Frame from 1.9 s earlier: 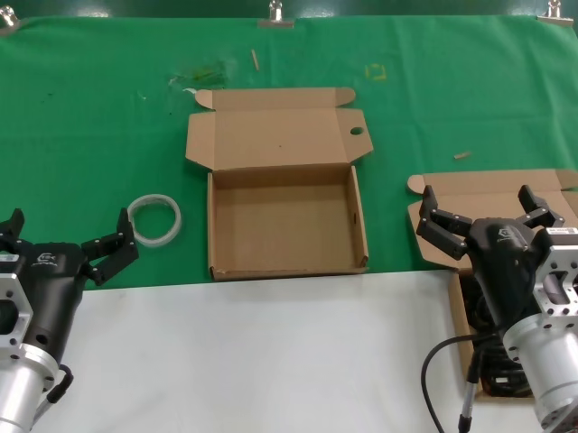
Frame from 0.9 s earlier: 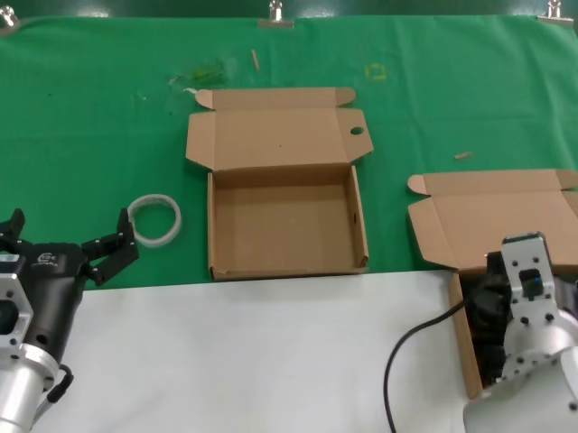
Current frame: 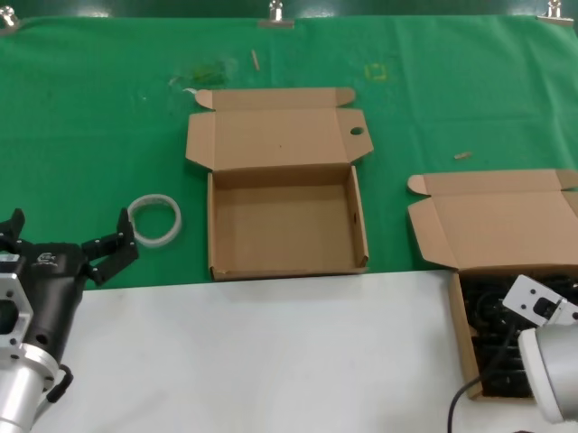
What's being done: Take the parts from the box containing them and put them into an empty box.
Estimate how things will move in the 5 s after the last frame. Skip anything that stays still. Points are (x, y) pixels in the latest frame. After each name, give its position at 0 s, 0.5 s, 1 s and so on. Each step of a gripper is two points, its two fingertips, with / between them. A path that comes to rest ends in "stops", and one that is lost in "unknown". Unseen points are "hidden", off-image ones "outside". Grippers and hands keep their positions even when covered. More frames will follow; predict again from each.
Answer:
bundled black power cable: (538, 323) (538, 323) (538, 323) (538, 323) (538, 323) (538, 319) (545, 285) (449, 244) (380, 216) (345, 198) (318, 194)
robot's right gripper: (561, 359)/outside (561, 350)/outside (559, 334)/outside (557, 336)/outside (549, 327)/outside (548, 313)/(568, 280) (551, 300)/(559, 287) (467, 260)/(473, 250) (368, 222)/(374, 212) (341, 205)/(347, 195) (318, 202)/(325, 192)

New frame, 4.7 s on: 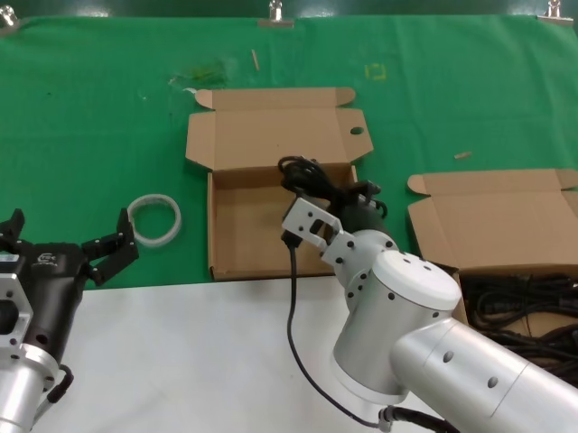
bundled black power cable: (331, 190) (310, 196) (297, 200) (295, 207) (294, 214) stops
robot's right gripper: (334, 201)/(340, 191) (311, 205)/(318, 196) (297, 208)/(304, 199) (287, 210)/(295, 202) (285, 213)/(297, 200) (278, 221)/(305, 192) (269, 212)/(323, 174) (282, 195)/(360, 163) (318, 179)/(406, 162) (368, 177)/(458, 170) (419, 187)/(510, 188)

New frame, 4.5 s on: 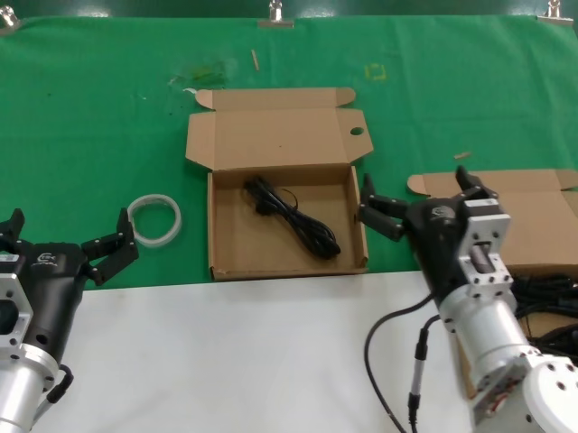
robot's right gripper: (368, 177)/(458, 170) (419, 187)/(510, 188) stops

